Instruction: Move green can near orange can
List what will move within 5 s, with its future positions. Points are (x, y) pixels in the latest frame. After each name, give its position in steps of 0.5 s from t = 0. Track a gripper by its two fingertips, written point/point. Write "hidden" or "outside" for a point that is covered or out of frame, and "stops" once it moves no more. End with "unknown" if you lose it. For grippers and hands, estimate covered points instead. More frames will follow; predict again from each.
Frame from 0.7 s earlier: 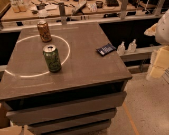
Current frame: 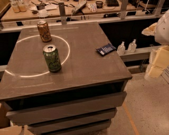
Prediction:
green soda can: (52, 59) (52, 59) (52, 59) (52, 59) (52, 59) (52, 59) (52, 59) (52, 59) (52, 59) (52, 59) (57, 56)
robot gripper: (147, 79)/(142, 32) (125, 79)/(121, 34) (102, 80)/(100, 36) (87, 80)/(86, 38) (83, 80)/(85, 37) (73, 72)/(79, 34) (64, 69)/(72, 36) (58, 69)/(64, 40) (54, 71)/(59, 44) (48, 70)/(52, 49) (52, 64)/(55, 50)

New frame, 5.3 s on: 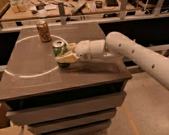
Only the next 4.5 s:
green soda can: (61, 54) (74, 46) (84, 37) (81, 29) (76, 25) (68, 24) (61, 25) (56, 30) (56, 31) (56, 32)
robot gripper: (56, 59)/(59, 48) (68, 50)/(73, 42) (78, 40)/(83, 33) (75, 31)/(80, 26) (71, 27)/(75, 22) (63, 26)/(67, 21) (56, 28)/(60, 22) (50, 33)/(55, 25) (49, 39)/(57, 23) (61, 41)/(72, 26)

